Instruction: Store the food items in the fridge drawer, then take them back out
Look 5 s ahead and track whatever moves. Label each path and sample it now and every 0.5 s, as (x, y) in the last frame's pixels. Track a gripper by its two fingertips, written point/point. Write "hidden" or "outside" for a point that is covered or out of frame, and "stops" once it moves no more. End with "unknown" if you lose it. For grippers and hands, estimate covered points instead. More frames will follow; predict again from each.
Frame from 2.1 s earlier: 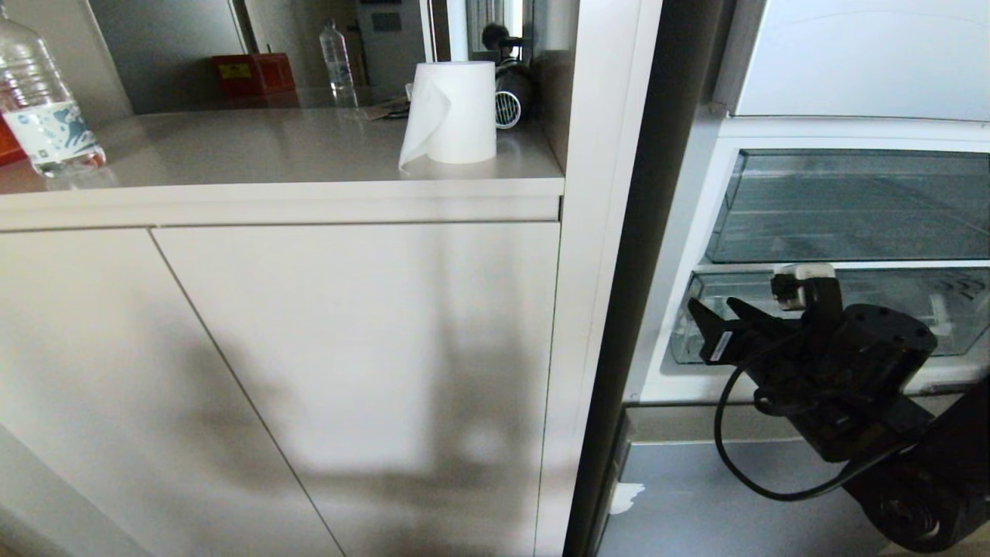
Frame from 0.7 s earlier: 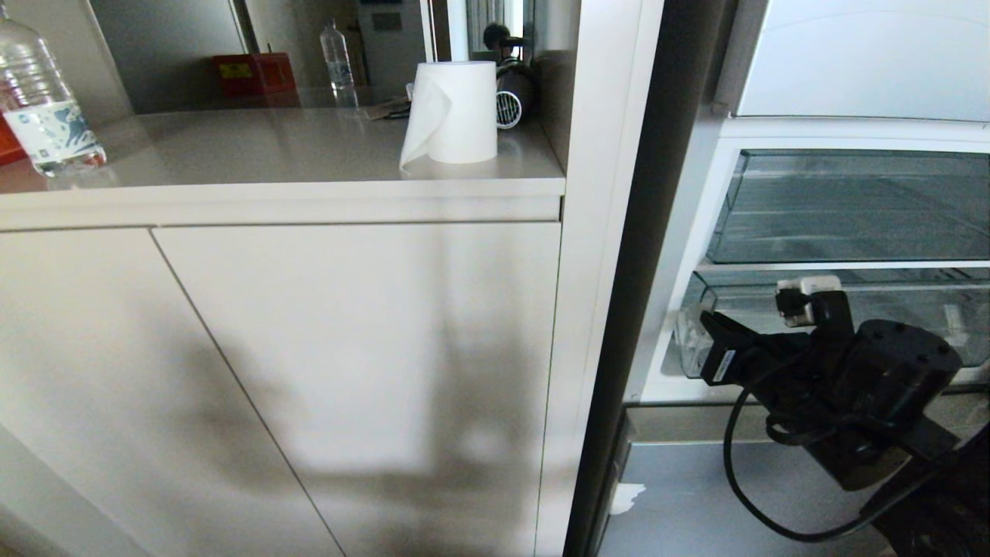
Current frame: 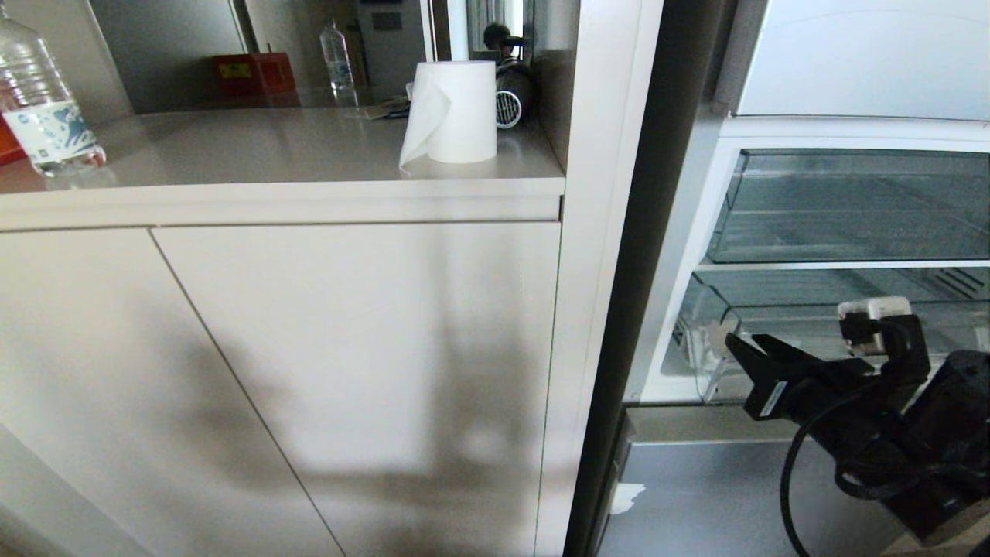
clear plastic fridge drawer: (854, 333) (852, 331) (852, 331) (853, 332) (855, 333) (857, 337) (864, 350) (869, 360) (873, 365) (885, 381) (894, 390)
robot's right gripper: (736, 332)/(760, 330) (762, 345)/(824, 337) (837, 329)/(853, 327) (802, 287)/(804, 287) (774, 291)/(776, 291) (800, 309)/(802, 309) (857, 297)/(859, 297) (871, 306)/(873, 306) (909, 340)/(911, 340) (969, 383)/(972, 383) outside

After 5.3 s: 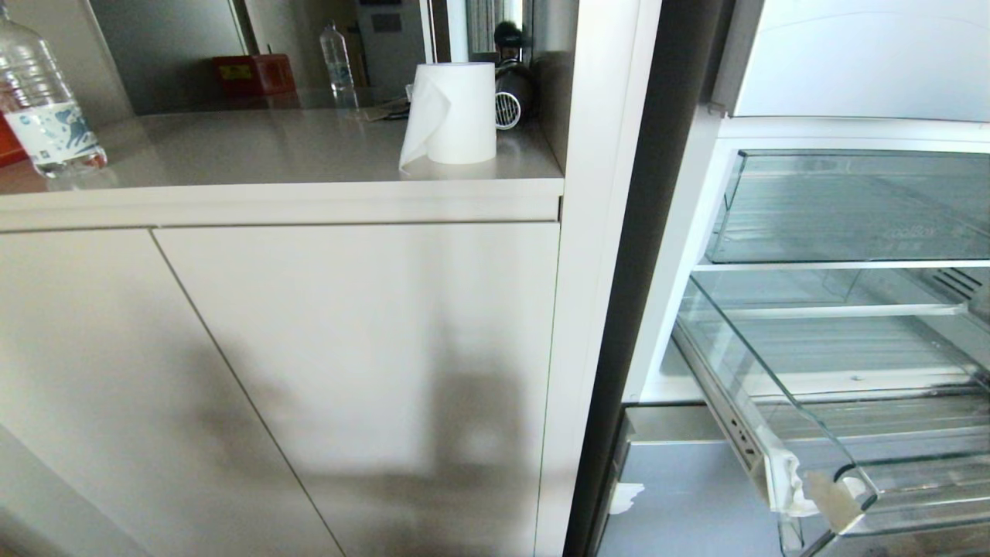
clear plastic fridge drawer: (900, 396) (900, 396) (900, 396) (900, 396) (900, 396) (900, 396) (900, 396) (900, 396) (893, 394) (815, 374) (661, 345)

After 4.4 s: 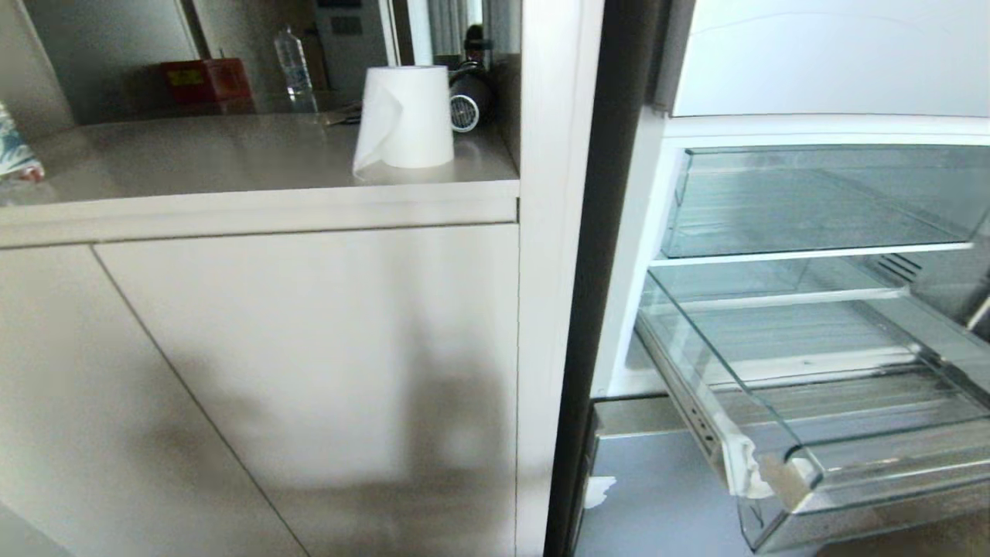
clear plastic fridge drawer: (846, 381) (690, 349) (554, 338) (498, 335) stops

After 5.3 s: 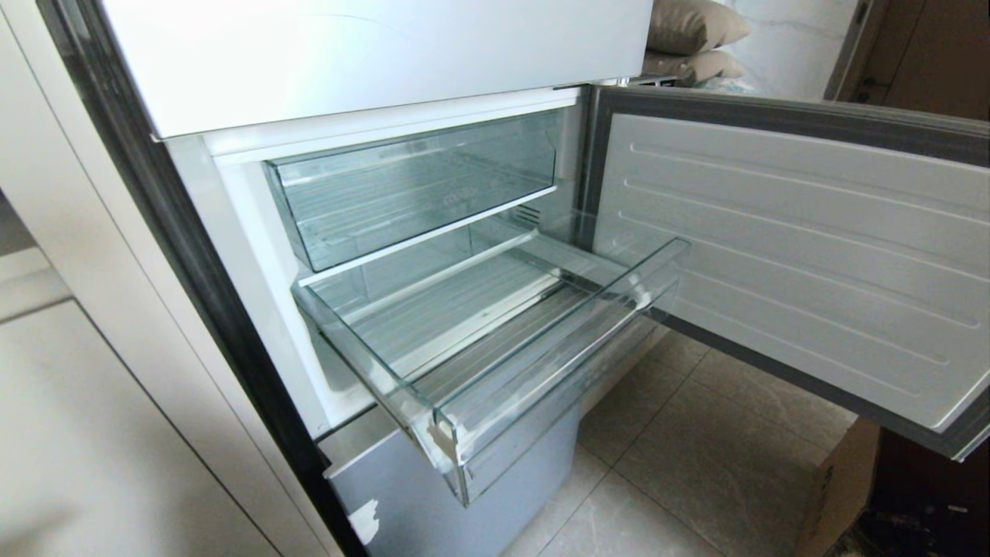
clear plastic fridge drawer: (497, 336) (497, 336) (497, 336) (497, 336) (497, 336) (497, 336) (497, 336) (497, 336) (497, 336) (592, 346) (701, 358)

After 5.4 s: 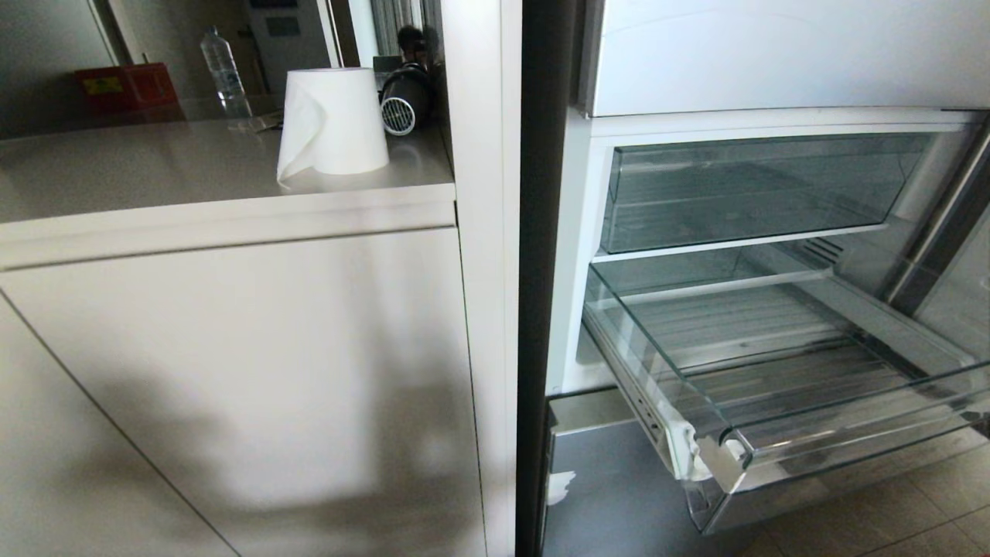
red apple: hidden hidden (899, 288) (837, 295) (767, 303) (708, 311) (704, 317) stops
robot's right gripper: outside outside (894, 286)/(955, 282) (715, 297)/(760, 300) (688, 305)/(731, 307) (684, 308)/(728, 307) (675, 310)/(726, 308) (677, 305)/(739, 303) (701, 300)/(767, 297) (923, 300)/(926, 300) outside

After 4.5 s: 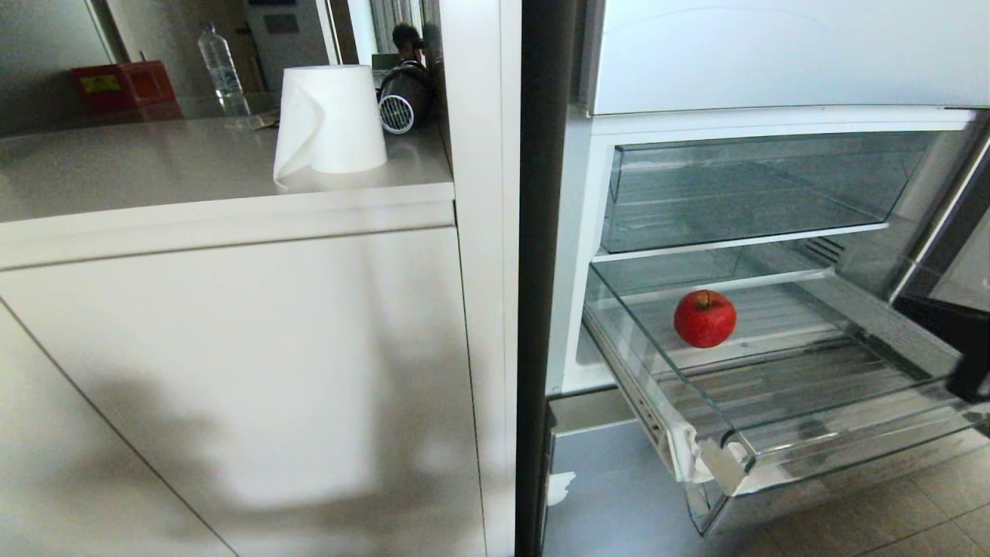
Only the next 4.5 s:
clear plastic fridge drawer: (789, 368) (789, 368) (789, 368) (789, 368) (770, 364) (733, 357) (651, 350) (499, 342) (422, 343) (405, 345)
red apple: (704, 319) (704, 319) (704, 319) (704, 319) (686, 316) (652, 310) (579, 307) (448, 309) (379, 314) (364, 317)
robot's right gripper: (904, 297)/(906, 297) outside outside outside outside outside outside outside outside outside

